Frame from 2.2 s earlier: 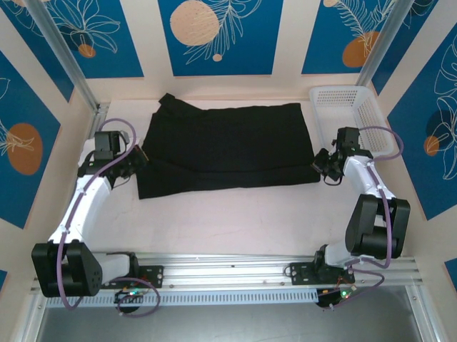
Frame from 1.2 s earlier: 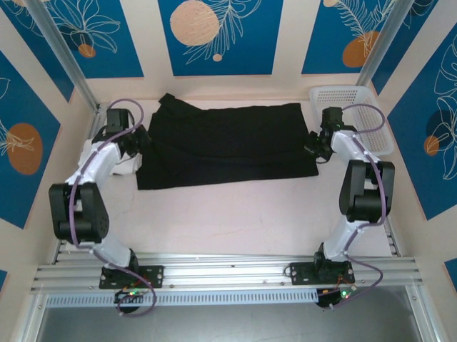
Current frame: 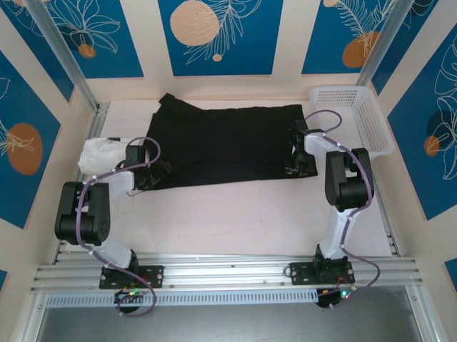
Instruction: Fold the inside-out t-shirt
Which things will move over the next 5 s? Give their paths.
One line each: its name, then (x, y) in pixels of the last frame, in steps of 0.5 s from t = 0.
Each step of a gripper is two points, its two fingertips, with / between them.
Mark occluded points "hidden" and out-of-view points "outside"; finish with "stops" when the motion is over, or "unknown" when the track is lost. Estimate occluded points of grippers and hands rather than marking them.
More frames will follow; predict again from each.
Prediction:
black t-shirt: (224, 145) (225, 153) (226, 162) stops
robot's left gripper: (157, 176)/(167, 167) (152, 197)/(162, 187) (151, 192)/(162, 182) (150, 193)/(162, 184) (148, 196)/(160, 187) (152, 186)/(163, 177) (166, 184)/(175, 177) (145, 181)/(156, 172) (143, 194)/(153, 184) (143, 197)/(153, 187) (142, 194)/(152, 183)
robot's right gripper: (290, 173)/(297, 173) (289, 193)/(298, 195) (267, 185)/(282, 180) (275, 184)/(288, 179) (285, 160)/(295, 157) (259, 170)/(270, 166) (259, 176)/(269, 173) (198, 186)/(207, 176) (172, 197)/(178, 188) (185, 176)/(185, 176) (212, 151)/(220, 150)

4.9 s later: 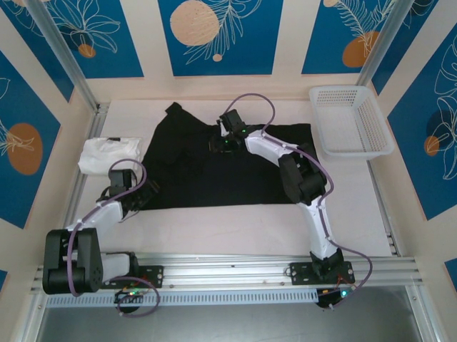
black t-shirt: (226, 164) (226, 164) (226, 164) (226, 164) (226, 169) (223, 185) stops
robot's left gripper: (142, 195)/(152, 184) (159, 167)/(169, 158) (168, 148)/(173, 143) (152, 149)/(159, 139) (162, 180)/(171, 171) (152, 191)/(163, 182) (156, 169)/(167, 160) (158, 166)/(168, 157) (159, 167)/(169, 157) (160, 164)/(170, 155) (161, 159)/(171, 150)
robot's right gripper: (212, 147)/(220, 147) (221, 167)/(229, 166) (223, 170)/(231, 169) (255, 172)/(264, 173) (277, 187)/(284, 189) (276, 187)/(287, 190) (300, 148)/(311, 152) (289, 145)/(302, 147) (289, 141)/(302, 141) (291, 141)/(293, 141) (292, 143)/(302, 142)

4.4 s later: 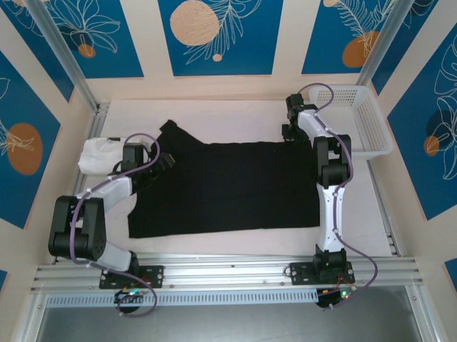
robot's left gripper: (160, 167)/(170, 157) (161, 159)/(170, 149) (162, 160)/(172, 150) (163, 161)/(173, 151) (163, 162)/(173, 152) (160, 146)/(171, 136) (158, 130)/(170, 123) (159, 127)/(168, 121) (163, 125)/(166, 123) (159, 122)/(159, 122) (140, 124)/(140, 124)
robot's right gripper: (290, 141)/(295, 141) (291, 143)/(301, 143) (294, 144)/(304, 143) (296, 143)/(308, 142) (297, 144)/(299, 144) (298, 143)/(299, 143) (297, 137)/(297, 137) (296, 138)/(296, 138) (295, 140)/(296, 140) (296, 138)/(296, 138) (305, 149)/(306, 149)

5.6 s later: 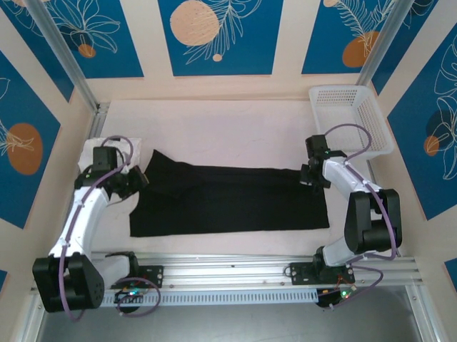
robot's left gripper: (144, 180)/(144, 180) (148, 195)/(148, 195) (149, 190)/(149, 190) (149, 188)/(149, 187) (149, 187)/(149, 187) (149, 189)/(149, 189) (148, 188)/(149, 188) (149, 188)/(149, 188) (148, 189)/(148, 189) (146, 192)/(147, 191) (130, 190)/(144, 179)
robot's right gripper: (311, 183)/(311, 183) (258, 179)/(271, 176) (178, 209)/(185, 199) (179, 204)/(186, 197) (183, 201)/(183, 200) (183, 205)/(185, 204) (178, 201)/(184, 197) (181, 200)/(181, 200) (182, 199)/(182, 199) (193, 207)/(194, 207) (192, 207)/(198, 204)

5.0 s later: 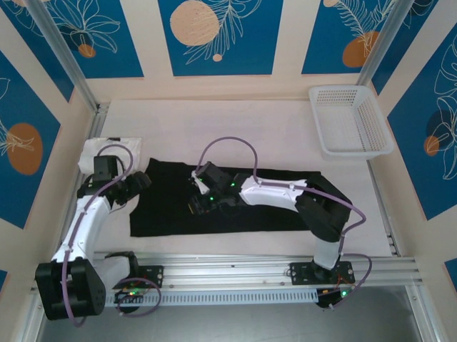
black t-shirt: (224, 199) (224, 199) (224, 199) (227, 200) (228, 199) (195, 183) (179, 176) (201, 180) (211, 183) stops
robot's left gripper: (130, 190)/(144, 179) (137, 188)/(158, 176) (144, 188)/(159, 180) (164, 187)/(167, 185) (162, 179)/(163, 179) (123, 148)/(123, 148) (117, 140)/(118, 140) (211, 162)/(215, 161) (209, 162)/(224, 157) (210, 179)/(224, 177) (211, 179)/(226, 177)
robot's right gripper: (192, 208)/(198, 205) (193, 208)/(198, 206) (197, 205)/(202, 203) (202, 199)/(208, 197) (216, 189)/(222, 188) (235, 182)/(241, 181) (251, 180)/(258, 180) (267, 178)/(274, 179) (258, 179)/(266, 180) (236, 165)/(246, 165) (238, 166)/(247, 164)

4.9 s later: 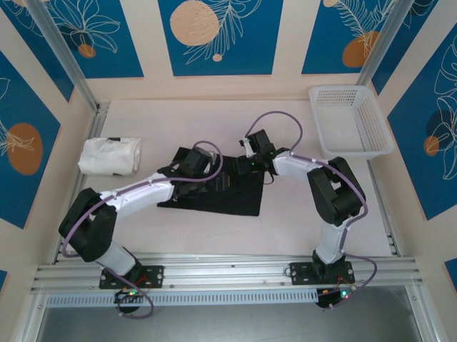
black t-shirt: (214, 183) (214, 182) (215, 182) (215, 182) (215, 182) (215, 182) (217, 182) (220, 183) stops
robot's left gripper: (213, 180)/(227, 178) (212, 176)/(227, 175) (210, 167)/(224, 168) (219, 167)/(219, 167) (211, 166)/(221, 169) (217, 169)/(217, 169) (229, 173)/(229, 173) (254, 202)/(260, 207) (202, 154)/(214, 155) (189, 168)/(202, 166) (188, 176)/(200, 173)
robot's right gripper: (237, 166)/(247, 164) (250, 157)/(250, 157) (249, 156)/(249, 156) (248, 158)/(249, 158) (248, 158)/(248, 158) (248, 158)/(248, 158) (247, 157)/(247, 157) (256, 152)/(260, 154) (237, 160)/(244, 163) (236, 163)/(238, 164) (255, 153)/(255, 153)

